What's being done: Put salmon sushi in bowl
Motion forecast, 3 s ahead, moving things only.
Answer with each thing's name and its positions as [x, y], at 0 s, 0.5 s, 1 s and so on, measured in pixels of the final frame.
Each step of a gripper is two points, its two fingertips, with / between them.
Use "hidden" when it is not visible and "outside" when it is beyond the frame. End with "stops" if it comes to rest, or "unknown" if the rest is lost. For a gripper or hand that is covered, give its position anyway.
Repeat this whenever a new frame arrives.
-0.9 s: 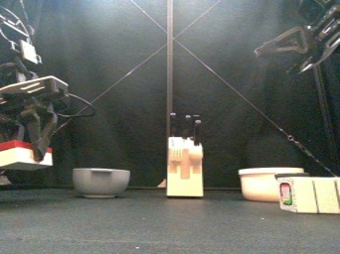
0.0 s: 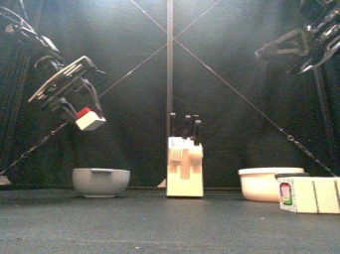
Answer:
toy salmon sushi, red on white: [89, 119] [96, 127] [104, 138] [102, 156] [101, 160] hidden hidden
left gripper: [103, 119]/[79, 125] [109, 128]/[86, 131] [115, 139]/[95, 140] [113, 158]/[92, 159] [113, 162]/[92, 164] [116, 162]/[92, 166] [117, 162]/[92, 168]

